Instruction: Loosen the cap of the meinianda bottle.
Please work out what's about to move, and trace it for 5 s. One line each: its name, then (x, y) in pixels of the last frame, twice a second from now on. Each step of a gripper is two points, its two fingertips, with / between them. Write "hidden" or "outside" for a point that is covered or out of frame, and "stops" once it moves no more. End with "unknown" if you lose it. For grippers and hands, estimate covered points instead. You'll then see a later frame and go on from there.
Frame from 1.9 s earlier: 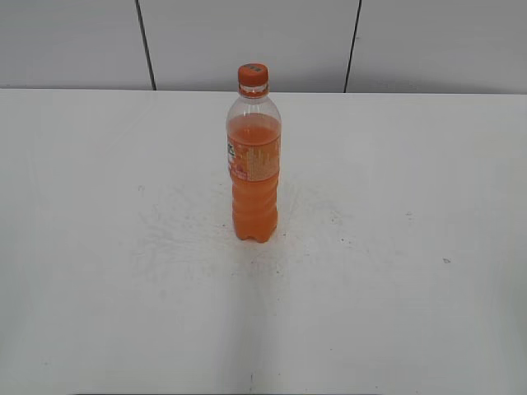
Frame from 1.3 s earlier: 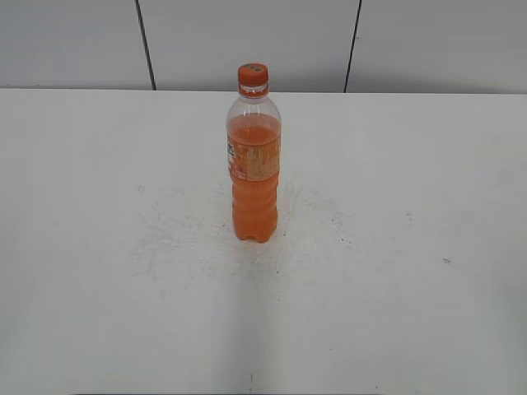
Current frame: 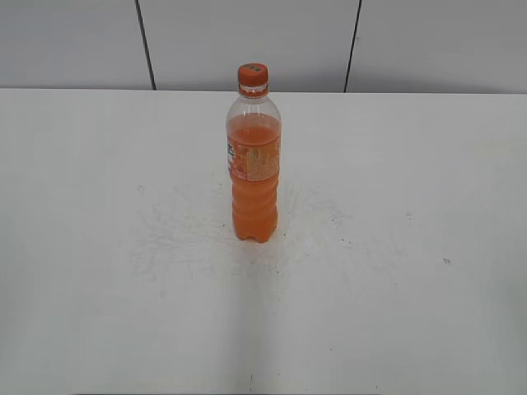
robot's left gripper: outside outside outside outside outside outside outside/(15, 70) (0, 85)/(35, 91) (78, 122)/(106, 135) (152, 145)/(168, 163) (181, 153)/(197, 184)

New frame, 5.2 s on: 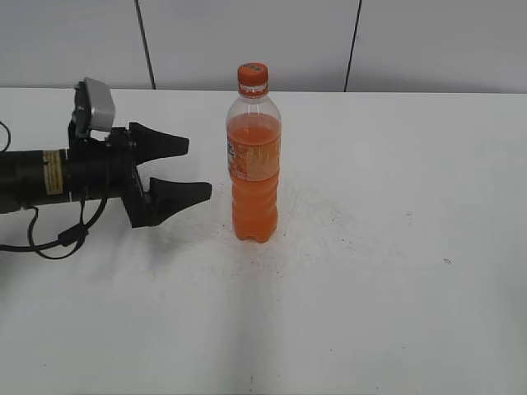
robot's left gripper: (193, 152)/(207, 184) (233, 156)/(245, 189) (259, 168)/(269, 202) (265, 172)/(275, 200) stops
robot's right gripper: outside outside outside outside outside outside outside (525, 59)/outside (360, 17)/(398, 11) (254, 39)/(295, 35) (242, 74)/(281, 68)

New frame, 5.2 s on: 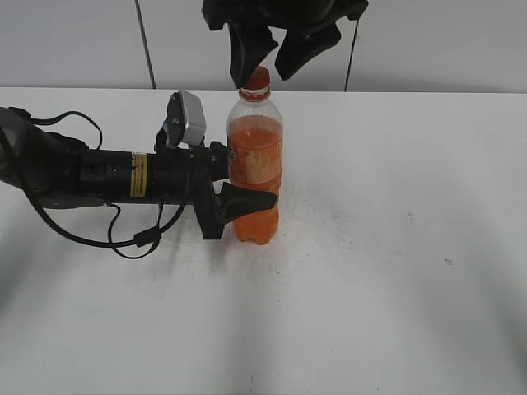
orange bottle cap: (254, 77) (254, 77) (254, 77) (252, 65) (252, 42) (271, 31) (365, 15) (407, 83) (449, 151) (440, 188) (434, 197)
robot's right gripper: (243, 76)/(279, 71) (243, 81)/(266, 76) (259, 85)/(264, 66) (262, 83)/(261, 62) (257, 41)/(267, 23) (255, 32)/(278, 28) (388, 7)/(411, 7) (506, 87)/outside (466, 176)/(486, 176) (426, 193)/(444, 191) (417, 209)/(435, 207)

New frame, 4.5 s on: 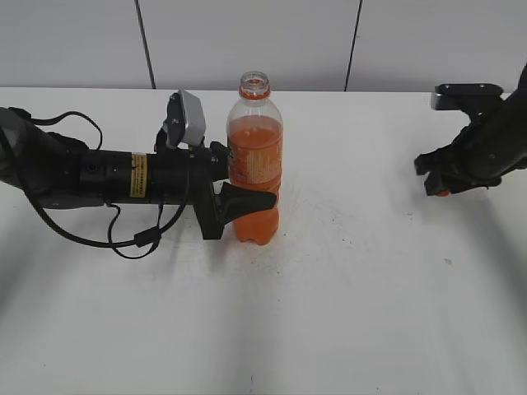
orange bottle cap: (441, 188) (434, 196) (431, 202) stops
robot's left gripper: (267, 174)/(274, 197) (267, 174)/(274, 197) (267, 174)/(275, 196) (265, 167)/(275, 197) (241, 175)/(245, 207) (210, 169)/(213, 200) (145, 111)/(165, 137) (46, 100)/(83, 121) outside/(23, 176) outside outside
robot's right gripper: (428, 192)/(445, 190) (417, 209)/(435, 207) (409, 211)/(446, 208) (418, 174)/(457, 172) (429, 144)/(470, 141) (440, 130)/(483, 125) (458, 104)/(503, 95) (477, 98)/(524, 89) (499, 115)/outside outside outside

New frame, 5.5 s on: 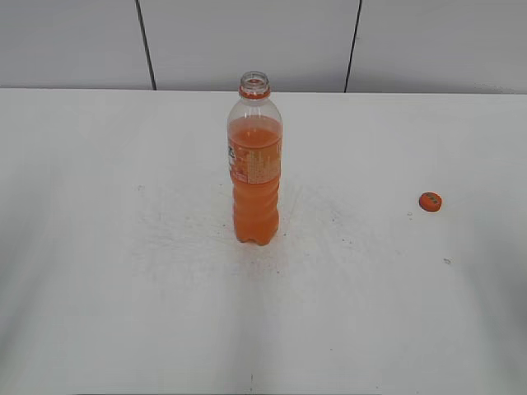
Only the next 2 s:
robot's right gripper: outside (199, 24)/outside outside stops

